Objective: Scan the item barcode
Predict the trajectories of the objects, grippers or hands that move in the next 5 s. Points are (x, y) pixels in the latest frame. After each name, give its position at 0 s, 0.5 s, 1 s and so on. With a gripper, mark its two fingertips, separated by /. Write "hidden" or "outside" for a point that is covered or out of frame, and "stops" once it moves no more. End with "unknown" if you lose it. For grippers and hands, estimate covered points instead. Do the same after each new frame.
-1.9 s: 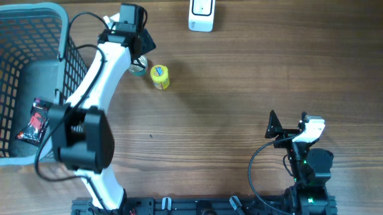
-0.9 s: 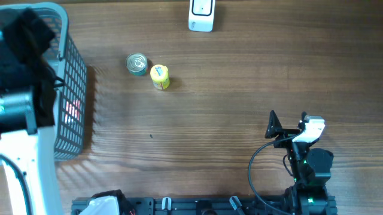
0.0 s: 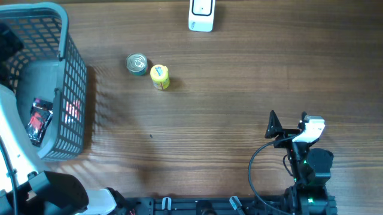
robot's left gripper: outside/(3, 33) outside/(16, 30) outside/(4, 33) outside/(26, 72) (11, 106)/(45, 93) (17, 122)/(48, 111) (16, 119)/(49, 114) (23, 115)/(53, 109) (26, 123)/(56, 120) (22, 122)/(52, 121) (27, 122)/(51, 121)

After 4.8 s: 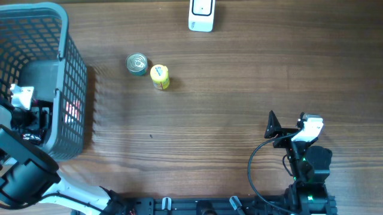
black and red packet: (36, 122) (37, 121) (37, 121) (39, 115) (41, 102) (43, 89) (36, 54) (27, 13) (106, 13) (167, 30) (185, 67)
robot's left gripper: (25, 122)/(52, 121) (34, 121)/(50, 121) (38, 122)/(47, 121) (35, 119)/(45, 117) (49, 97)/(57, 97) (40, 84)/(47, 85) (28, 75)/(37, 75) (18, 30)/(31, 33) (94, 6)/(105, 12) (159, 40)/(166, 48) (182, 74)/(189, 81)

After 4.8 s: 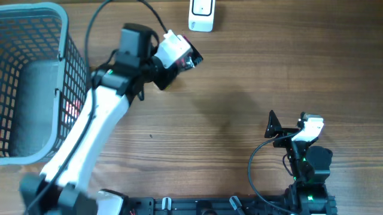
black and red packet: (186, 55) (184, 86) stops
robot's left gripper: (174, 59)/(181, 68) (193, 84)/(199, 92) (192, 51)/(210, 75) outside outside/(16, 49) (21, 98)/(28, 65) (47, 115)/(48, 87) (57, 117)/(62, 90) (72, 128)/(77, 102) (73, 122)/(76, 107) (72, 117)/(75, 101)

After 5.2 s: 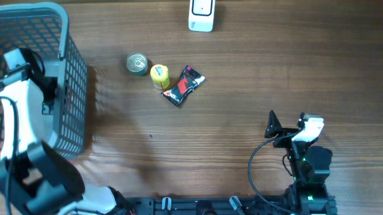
small pink and white pack: hidden (19, 56) (125, 24) hidden hidden hidden hidden hidden hidden (156, 107) (156, 107)
robot's left gripper: (65, 109)/(67, 93) (15, 75)/(14, 54) (113, 32)/(131, 21) (130, 79)/(148, 74) (139, 110)/(154, 106) (133, 106)/(151, 100) (131, 111)/(149, 103) (145, 114)/(162, 106) (150, 118)/(174, 109) (126, 99)/(157, 92) (22, 98)/(59, 70)
robot's right gripper: (272, 112)/(300, 114) (272, 112)/(300, 114) (272, 112)/(300, 114) (272, 111)/(300, 113) (272, 111)/(300, 113) (272, 111)/(300, 113) (272, 111)/(300, 113) (272, 111)/(300, 113) (272, 111)/(300, 113) (265, 111)/(293, 109) (261, 99)/(288, 95)

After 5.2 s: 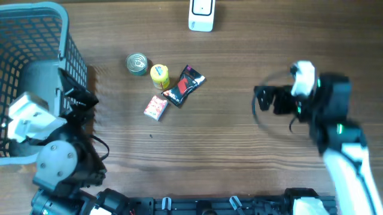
yellow plastic jar: (160, 77) (160, 77) (160, 77) (160, 77) (160, 77) (160, 77) (160, 77) (160, 77) (160, 77) (160, 78) (166, 85)
robot's left gripper: (22, 100)/(60, 71) (25, 100)/(63, 72) (20, 99)/(59, 70) (15, 100)/(56, 70) (15, 100)/(56, 70) (12, 103)/(53, 72) (8, 105)/(47, 72) stops
robot's right gripper: (254, 87)/(280, 87) (233, 83)/(254, 86) (209, 73)/(236, 69) (181, 74)/(206, 64) (165, 76)/(187, 59) (149, 83)/(169, 64) (148, 85)/(166, 65) (146, 83)/(164, 64) (149, 83)/(164, 67) (154, 83)/(164, 72) (163, 92)/(171, 80)

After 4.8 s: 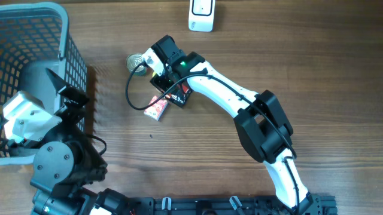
yellow plastic jar: (161, 79) (174, 93) (183, 96) (192, 99) (194, 101) (192, 102) (193, 102) (195, 101) (197, 100) (197, 102) (197, 105)
robot's right gripper: (157, 86)/(166, 75) (170, 97)/(177, 84) (190, 107)/(199, 95) (189, 104)/(205, 100) (184, 97)/(201, 107) (177, 97)/(201, 109) (179, 105)/(205, 101) (188, 106)/(201, 94) (189, 104)/(201, 95) (185, 109)/(203, 108) (182, 103)/(208, 101)

